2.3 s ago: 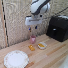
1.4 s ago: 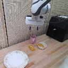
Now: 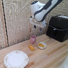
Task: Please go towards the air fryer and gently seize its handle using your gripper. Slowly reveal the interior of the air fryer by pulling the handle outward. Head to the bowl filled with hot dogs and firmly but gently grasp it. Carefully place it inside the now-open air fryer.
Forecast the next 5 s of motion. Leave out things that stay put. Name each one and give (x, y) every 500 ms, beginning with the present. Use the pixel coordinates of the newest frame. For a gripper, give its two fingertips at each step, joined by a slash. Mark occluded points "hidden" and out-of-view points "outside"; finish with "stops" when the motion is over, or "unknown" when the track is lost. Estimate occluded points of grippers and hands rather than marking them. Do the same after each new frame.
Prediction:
gripper: (41, 30)/(36, 28) (42, 31)/(38, 29) (46, 31)/(41, 29) (49, 32)/(45, 30) (52, 33)/(48, 31) (54, 34)/(50, 32) (56, 34)/(52, 32) (56, 33)/(52, 31) (56, 33)/(53, 32) (55, 33)/(53, 32) (54, 33)/(52, 33)

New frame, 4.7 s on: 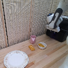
black air fryer drawer: (58, 32) (57, 33) (56, 33) (54, 33) (54, 34) (53, 35) (52, 36) stops
gripper: (55, 33)/(53, 32) (54, 34)/(51, 33) (51, 34)/(49, 33) (50, 34)/(48, 33) (50, 35)/(48, 34) (49, 38)/(47, 37) (47, 39)/(45, 38) (48, 37)/(43, 36) (49, 33)/(45, 32) (52, 33)/(47, 33) (56, 35)/(49, 35)

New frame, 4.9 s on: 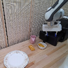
white bowl with hot dogs: (42, 46) (42, 46) (42, 46) (42, 46) (42, 46) (42, 45) (41, 45) (41, 44) (42, 40) (42, 33) (42, 26)
gripper: (55, 35)/(49, 35) (56, 36)/(49, 37) (54, 39)/(47, 40) (51, 41)/(46, 42) (50, 44)/(45, 44) (49, 44)/(44, 45) (45, 44)/(44, 44) (45, 43)/(45, 43) (46, 37)/(46, 37) (46, 31)/(46, 31) (46, 24)/(46, 24)

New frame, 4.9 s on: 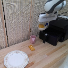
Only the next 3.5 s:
white bowl with hot dogs: (42, 27) (43, 23) (45, 20) (49, 21) (50, 25) (51, 28) (50, 31) (49, 33)
gripper: (46, 25)/(46, 25) (47, 21)/(46, 21) (50, 19)/(50, 19) (55, 20)/(55, 20) (54, 25)/(54, 25) (56, 29)/(55, 29) (54, 33)/(54, 33) (52, 34)/(52, 34)

